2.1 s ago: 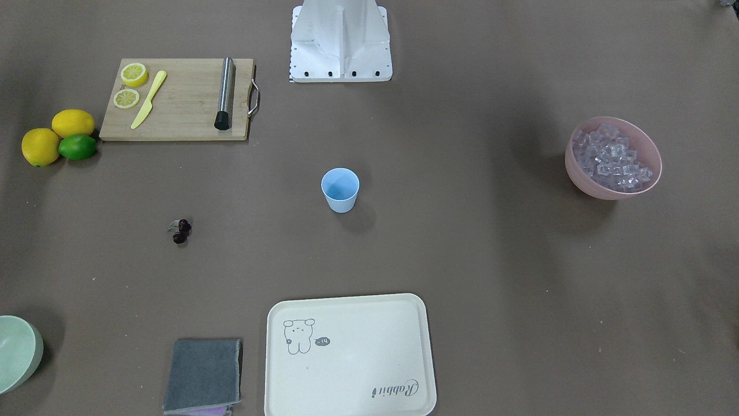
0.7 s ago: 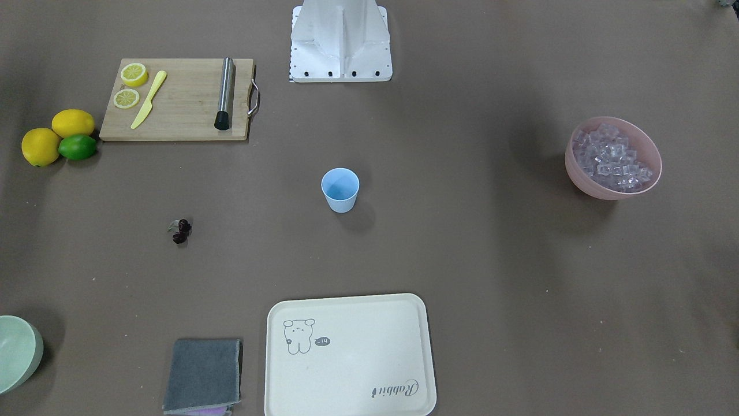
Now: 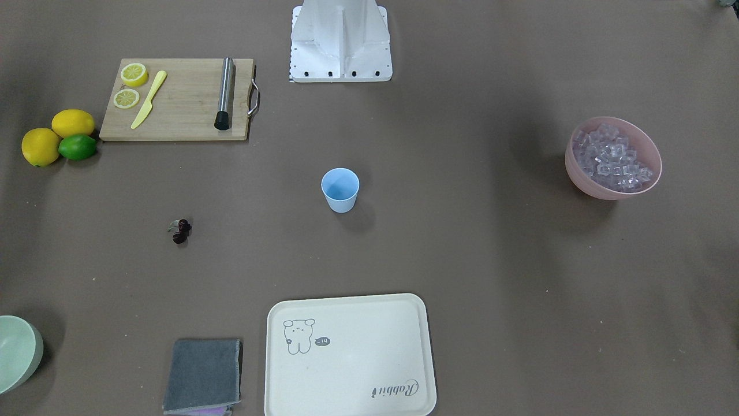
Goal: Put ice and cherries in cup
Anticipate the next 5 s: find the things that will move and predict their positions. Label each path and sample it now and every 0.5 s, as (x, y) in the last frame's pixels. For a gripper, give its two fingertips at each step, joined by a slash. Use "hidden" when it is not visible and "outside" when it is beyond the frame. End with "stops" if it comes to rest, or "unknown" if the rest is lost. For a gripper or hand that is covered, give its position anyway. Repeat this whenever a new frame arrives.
robot's left gripper: outside outside outside outside outside (736, 153)/(699, 144) (676, 153)/(638, 150) (660, 152)/(620, 153) (651, 150)/(619, 151) (639, 149)/(609, 150) (631, 151)/(608, 151)

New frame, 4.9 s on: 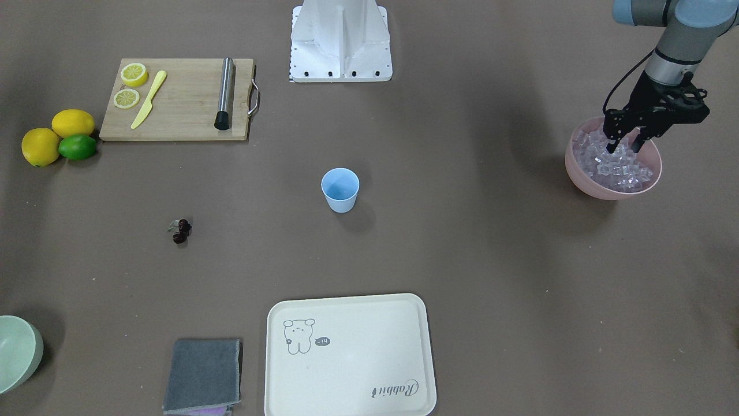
clear ice cube: (617, 151) (617, 151) (619, 151) (621, 150) (561, 162) (489, 176) (416, 184) (349, 186) (333, 179) (340, 180) (340, 187)
robot's left gripper: (632, 151)/(609, 152) (627, 151)/(605, 151) (622, 151)/(609, 151) (631, 150)/(620, 150) (645, 158)/(634, 158) (544, 188)/(532, 185) (392, 176)/(380, 173) (350, 192)/(339, 189) (337, 183)/(326, 180) (346, 184)/(335, 181) (351, 184)/(337, 181)

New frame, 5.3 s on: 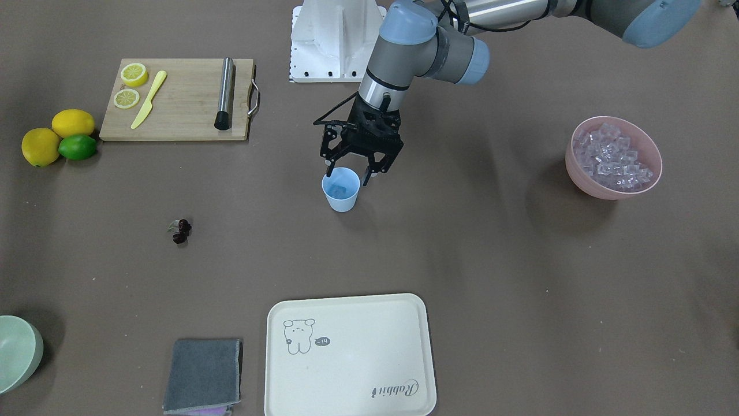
robot's left gripper: (358, 183)/(333, 177) (391, 171)/(349, 158) (461, 165)/(414, 152) (539, 188)/(492, 178) (676, 181)/(625, 170) (718, 181)/(666, 173) (684, 175)/(638, 168) (661, 171)/(622, 164) (646, 171)/(614, 164) stops

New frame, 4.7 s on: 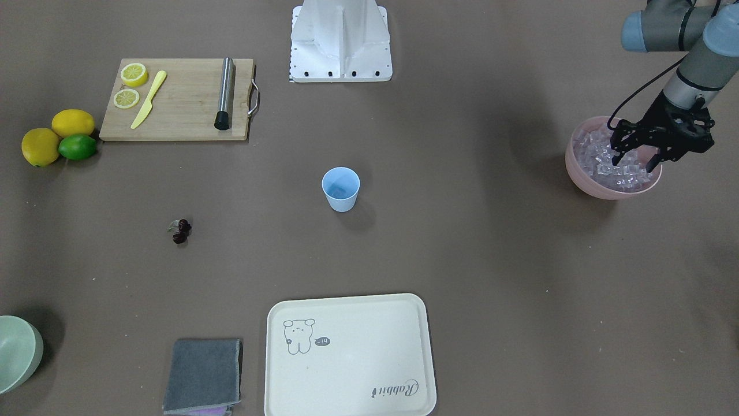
clear ice cube: (629, 170) (629, 170) (630, 170) (630, 169) (631, 169) (632, 168) (632, 168) (632, 167) (615, 172) (584, 181) (541, 187)
robot's left gripper: (646, 170)/(615, 164) (643, 169)/(617, 163) (643, 169)/(617, 163) (642, 168)/(619, 163) (642, 168)/(620, 163) (641, 168)/(620, 163) (635, 168)/(623, 166) (635, 167)/(624, 165) (642, 159)/(630, 156) (622, 172)/(609, 168) (540, 187)/(528, 182)

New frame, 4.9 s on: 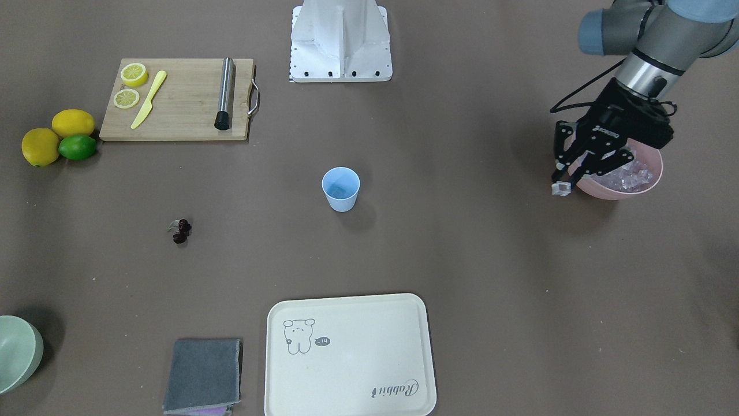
clear ice cube: (561, 188) (485, 184) (408, 180) (342, 178) (343, 183) (344, 188) stops
robot's left gripper: (569, 186)/(556, 181) (443, 183)/(430, 178) (357, 173)/(345, 170) (347, 177)/(336, 174) (347, 176)/(333, 171) (363, 168)/(322, 156) (419, 152)/(372, 142) (547, 140)/(497, 136) (643, 135)/(591, 132) (679, 153)/(634, 148) (682, 152)/(639, 147)

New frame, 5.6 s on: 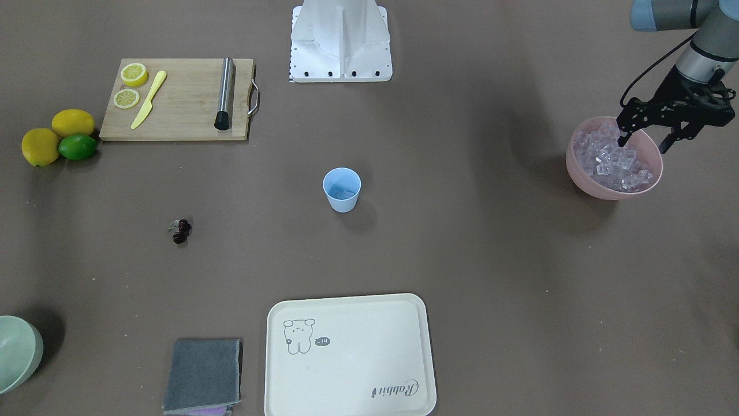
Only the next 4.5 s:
robot's left gripper: (661, 151)/(620, 144) (648, 151)/(614, 145) (646, 147)/(615, 142) (642, 146)/(614, 142) (637, 146)/(610, 141) (636, 147)/(612, 142) (635, 146)/(613, 143) (635, 144)/(613, 140) (631, 143)/(611, 139) (627, 142)/(615, 140)

